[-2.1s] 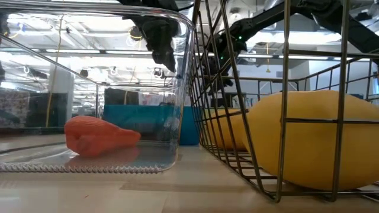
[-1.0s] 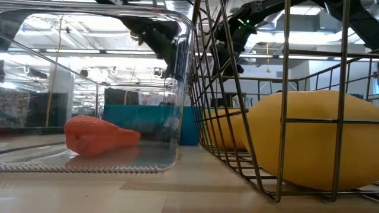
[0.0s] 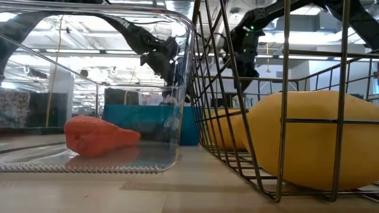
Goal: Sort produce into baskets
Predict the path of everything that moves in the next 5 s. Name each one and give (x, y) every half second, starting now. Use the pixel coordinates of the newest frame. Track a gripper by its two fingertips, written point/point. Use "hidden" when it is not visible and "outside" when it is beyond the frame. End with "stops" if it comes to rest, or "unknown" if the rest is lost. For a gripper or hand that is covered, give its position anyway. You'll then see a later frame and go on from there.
wire basket: (293, 104) (293, 104) (293, 104) (293, 104) (293, 104) (293, 104) (293, 104) (293, 104) (295, 104) (302, 105) (302, 105)
dark yellow lemon: (317, 140) (317, 140) (317, 140) (317, 140) (317, 140) (317, 140) (317, 140) (317, 140) (320, 140) (330, 141) (330, 141)
robot's left gripper: (190, 101)/(196, 98) (191, 101)/(197, 97) (195, 99)/(200, 96) (195, 98)/(200, 94) (195, 94)/(201, 90) (172, 95)/(176, 92) (168, 83)/(172, 81) (165, 85)/(169, 82) (158, 73)/(161, 71) (153, 69)/(156, 67) (154, 68)/(157, 66)
robot's right gripper: (237, 88)/(244, 92) (239, 96)/(241, 99) (217, 89)/(220, 94) (215, 86)/(219, 92) (210, 91)/(215, 97) (202, 97)/(209, 101) (198, 96)/(207, 101) (193, 95)/(203, 102) (198, 108)/(211, 113) (199, 110)/(214, 115) (201, 112)/(216, 117)

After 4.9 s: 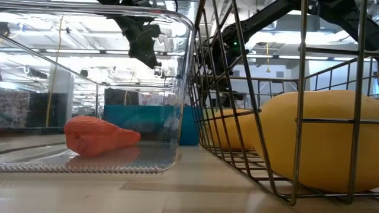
wire basket: (302, 105) (299, 104) (293, 103) (293, 103) (293, 103) (291, 102) (290, 101) (287, 100) (282, 100) (276, 99) (269, 99)
clear plastic bin: (89, 89) (89, 89) (89, 89) (89, 89) (89, 89) (89, 89) (87, 89) (86, 89) (83, 89) (80, 89) (77, 89)
red toy drumstick: (99, 137) (99, 137) (99, 137) (99, 137) (99, 137) (99, 137) (98, 137) (96, 137) (93, 136) (89, 136) (83, 135)
dark yellow lemon: (330, 141) (325, 141) (315, 140) (315, 140) (313, 140) (308, 139) (296, 139) (282, 138) (267, 137) (252, 136) (233, 134)
light yellow lemon: hidden hidden hidden hidden hidden hidden (378, 142) (375, 142) (372, 142) (366, 143) (352, 141)
robot's right gripper: (200, 112)/(216, 117) (202, 117)/(217, 122) (203, 116)/(218, 122) (202, 117)/(217, 123) (201, 118)/(217, 123) (200, 123)/(216, 128) (196, 130)/(212, 137) (199, 132)/(214, 137) (197, 130)/(211, 135) (194, 125)/(208, 130) (193, 125)/(206, 129)

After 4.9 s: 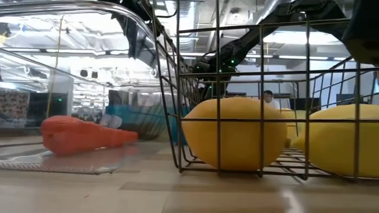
wire basket: (269, 99) (266, 99) (267, 99) (269, 99) (278, 99) (281, 99) (283, 99) (283, 99) (294, 99) stops
dark yellow lemon: (235, 134) (226, 135) (228, 135) (229, 135) (243, 137) (256, 136) (266, 136) (266, 136) (280, 136) (278, 136) (282, 136)
light yellow lemon: (354, 141) (343, 141) (345, 141) (348, 142) (366, 144) (369, 143) (371, 142) (371, 142) (374, 141) stops
robot's right gripper: (194, 126)/(206, 129) (193, 125)/(205, 129) (194, 124)/(209, 130) (188, 119)/(202, 128) (187, 117)/(198, 126) (195, 119)/(204, 127) (195, 119)/(204, 127) (195, 119)/(204, 127) (200, 120)/(209, 127) (199, 118)/(209, 125) (198, 118)/(205, 125)

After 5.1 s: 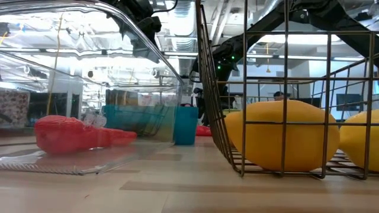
dark yellow lemon: (283, 136) (290, 136) (289, 136) (288, 136) (288, 136) (288, 136) (288, 136) (288, 136) (294, 136) (299, 137) (301, 137)
flat red toy food: (206, 131) (206, 131) (206, 131) (206, 131) (206, 131) (206, 131) (206, 131) (206, 131) (209, 131) (215, 131) hidden
robot's right gripper: (198, 118)/(205, 125) (202, 120)/(210, 126) (203, 120)/(212, 126) (193, 116)/(207, 123) (193, 116)/(207, 123) (192, 116)/(206, 123) (183, 111)/(196, 121) (187, 114)/(200, 123) (195, 120)/(210, 127) (208, 125)/(224, 129) (221, 129)/(237, 131)

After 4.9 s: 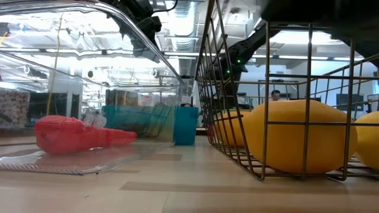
wire basket: (298, 99) (300, 99) (303, 99) stops
dark yellow lemon: (300, 137) (302, 137) (307, 137) (313, 137) stops
robot's right gripper: (218, 128)/(234, 131) (231, 132)/(248, 133) (239, 133)/(256, 132) (239, 122)/(256, 121) (229, 120)/(245, 122) (225, 112)/(241, 114) (247, 88)/(258, 86) (275, 103)/(273, 100) (280, 117)/(277, 115) (273, 117)/(267, 116) (270, 117)/(266, 116)

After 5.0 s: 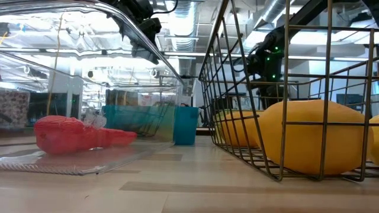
wire basket: (306, 99) (300, 99) (288, 99) (294, 99) stops
dark yellow lemon: (314, 137) (297, 136) (273, 136) (295, 137) (305, 137) (307, 137) (308, 137) (307, 137) stops
light yellow lemon: (378, 141) (377, 141) (371, 142) (376, 141) stops
yellow-orange toy fruit: (244, 128) (245, 128) hidden (239, 128) (238, 128) (237, 128) (236, 128) stops
flat red toy food: hidden hidden hidden hidden hidden hidden hidden hidden hidden (249, 112) (245, 85)
robot's left gripper: (158, 64)/(161, 59) (158, 64)/(161, 59) (158, 64)/(161, 59) (158, 64)/(161, 59) (158, 64)/(161, 59) (158, 64)/(161, 59) (159, 63)/(162, 59) (159, 63)/(162, 59) (159, 63)/(161, 59) (159, 63)/(161, 59) (162, 51)/(164, 47)
robot's right gripper: (270, 117)/(266, 116) (269, 125)/(263, 123) (263, 123)/(257, 122) (266, 124)/(262, 123) (271, 122)/(267, 122) (275, 121)/(268, 122) (274, 129)/(268, 128) (272, 138)/(267, 136) (271, 140)/(267, 139) (270, 131)/(269, 131) (266, 96)/(266, 95)

